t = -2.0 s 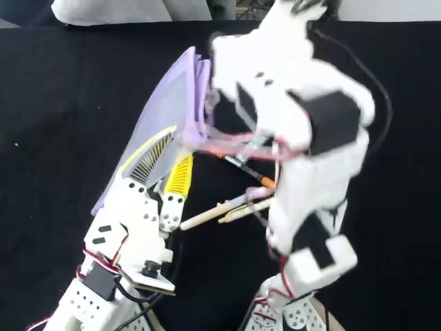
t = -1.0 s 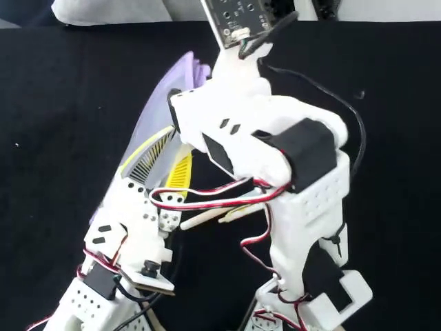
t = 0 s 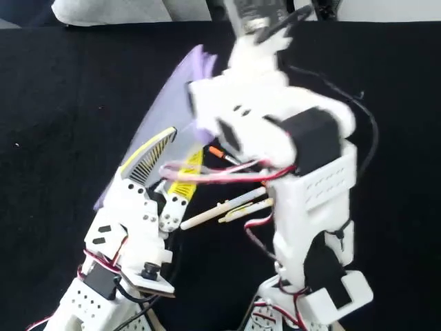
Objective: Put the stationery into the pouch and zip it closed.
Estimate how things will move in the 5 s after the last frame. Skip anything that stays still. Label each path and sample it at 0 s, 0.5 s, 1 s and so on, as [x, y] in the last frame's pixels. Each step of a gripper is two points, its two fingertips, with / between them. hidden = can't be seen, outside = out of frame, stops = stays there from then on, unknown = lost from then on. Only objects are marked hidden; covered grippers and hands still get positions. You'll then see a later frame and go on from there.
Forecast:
purple mesh zipper pouch: [165, 126] [181, 110] [228, 99] [247, 129] [228, 112] [201, 82] [181, 63] [170, 62] [158, 59] [146, 54] [133, 50]
left gripper: [175, 128]/[203, 139] [171, 126]/[201, 135] [139, 117]/[162, 124] [128, 119]/[147, 127] [131, 122]/[152, 130] [137, 124]/[161, 132] [139, 125]/[166, 133] [137, 126]/[166, 134] [132, 126]/[165, 134] [124, 126]/[161, 133] [116, 126]/[157, 133]
right gripper: [209, 102]/[216, 104] [231, 93]/[238, 95] [247, 85]/[254, 87] [249, 82]/[255, 84] [226, 61]/[232, 63] [197, 36]/[204, 37] [173, 19]/[180, 20] [154, 16]/[161, 15] [143, 14]/[151, 11] [143, 14]/[154, 9] [143, 14]/[157, 7]

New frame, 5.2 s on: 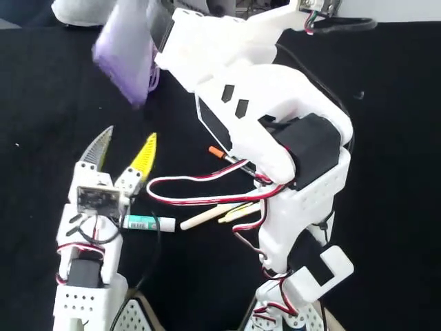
purple mesh zipper pouch: [128, 48] [112, 60] [109, 63] stops
left gripper: [113, 126]/[155, 133] [58, 147]/[95, 135] [34, 174]/[68, 151] [23, 198]/[50, 171] [21, 210]/[41, 183] [20, 210]/[39, 183] [19, 200]/[42, 171] [37, 162]/[63, 138] [66, 109]/[93, 96] [104, 79]/[133, 71] [136, 74]/[169, 68]
right gripper: [143, 14]/[158, 6] [162, 31]/[181, 15] [181, 58]/[204, 49] [183, 75]/[206, 72] [158, 78]/[177, 77] [152, 86]/[170, 86] [168, 81]/[186, 81] [192, 61]/[211, 62] [217, 40]/[236, 38] [260, 22]/[280, 20] [293, 14]/[314, 10]

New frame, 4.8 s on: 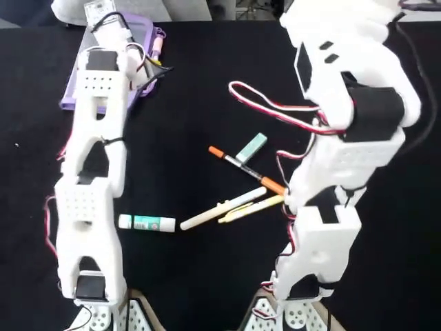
purple mesh zipper pouch: [109, 63] [109, 63] [108, 62] [106, 62] [106, 62] [109, 63] [112, 64] [113, 64] [122, 64] [131, 64] [141, 66]
left gripper: [131, 69]/[162, 64] [141, 77]/[174, 71] [142, 81]/[173, 78] [141, 84]/[172, 86] [146, 89]/[174, 98] [120, 84]/[145, 90] [86, 77]/[107, 76] [76, 75]/[96, 71] [76, 79]/[95, 75] [77, 83]/[95, 80] [72, 85]/[89, 82]
right gripper: [293, 14]/[314, 10] [293, 14]/[314, 10] [293, 14]/[314, 10] [296, 13]/[317, 8] [298, 14]/[318, 7] [298, 14]/[318, 7] [298, 14]/[318, 7] [297, 14]/[318, 7] [295, 14]/[316, 7] [293, 15]/[314, 7] [285, 19]/[305, 12]

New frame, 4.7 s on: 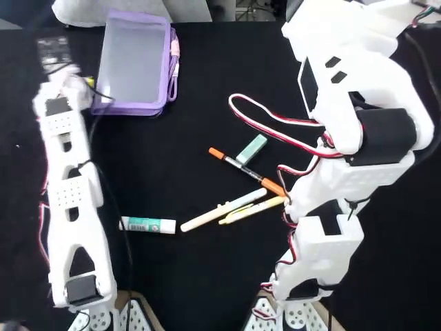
purple mesh zipper pouch: [134, 64] [145, 67] [156, 70] [156, 70] [156, 70] [156, 70] [152, 67] [149, 64] [147, 60] stops
left gripper: [77, 84]/[94, 82] [68, 86]/[86, 82] [59, 88]/[77, 83] [52, 99]/[70, 94] [50, 104]/[67, 99] [45, 106]/[62, 101] [24, 114]/[39, 108] [18, 116]/[33, 109] stops
right gripper: [292, 15]/[313, 7] [280, 21]/[299, 16] [267, 28]/[286, 24] [259, 56]/[278, 51] [255, 83]/[267, 72] [240, 107]/[243, 87] [177, 124]/[178, 101] [156, 125]/[157, 101] [149, 122]/[150, 98] [147, 119]/[147, 96] [144, 116]/[144, 92]

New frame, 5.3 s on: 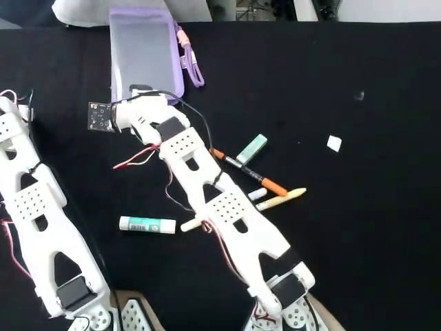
purple mesh zipper pouch: [146, 58] [146, 58] [145, 58] [145, 59] [145, 63] [147, 81] [165, 115] [176, 197] [180, 234] stops
right gripper: [143, 114]/[141, 90] [142, 112]/[141, 91] [141, 111]/[139, 93] [140, 109]/[139, 97] [140, 105]/[139, 96] [144, 92]/[143, 84] [183, 90]/[184, 77] [223, 101]/[235, 78] [221, 117]/[240, 96] [192, 134]/[211, 119] [172, 138]/[191, 126]

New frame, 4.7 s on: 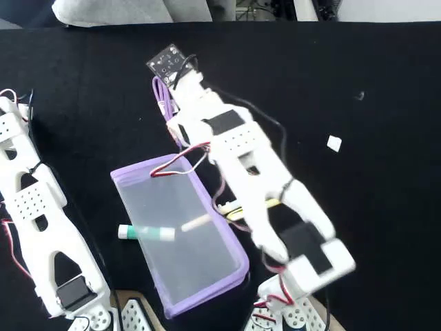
purple mesh zipper pouch: [180, 234] [180, 234] [180, 234] [180, 225] [179, 204] [177, 159] [182, 105] [205, 114] [228, 98] [233, 105] [233, 121]
green and white glue stick: [147, 233] [147, 233] [147, 233] [147, 230] [147, 226] [147, 223] [146, 211] stops
cream and pale blue pen: [223, 208] [223, 208] [223, 208] [223, 208] [223, 208] [223, 205] [223, 188] stops
left gripper: [18, 116]/[32, 109] [18, 116]/[32, 109] [18, 116]/[32, 109] [18, 116]/[32, 109] [18, 116]/[33, 109] [21, 110]/[36, 103] [35, 86]/[53, 79] [63, 69]/[84, 63] [92, 49]/[117, 43] [106, 72]/[132, 67] [116, 107]/[143, 102]
right gripper: [181, 141]/[198, 128] [166, 135]/[186, 125] [165, 132]/[180, 126] [166, 121]/[175, 117] [161, 96]/[169, 92] [161, 47]/[171, 42] [179, 25]/[191, 20] [205, 15]/[218, 11] [237, 11]/[251, 7] [246, 12]/[260, 8] [248, 14]/[262, 10]

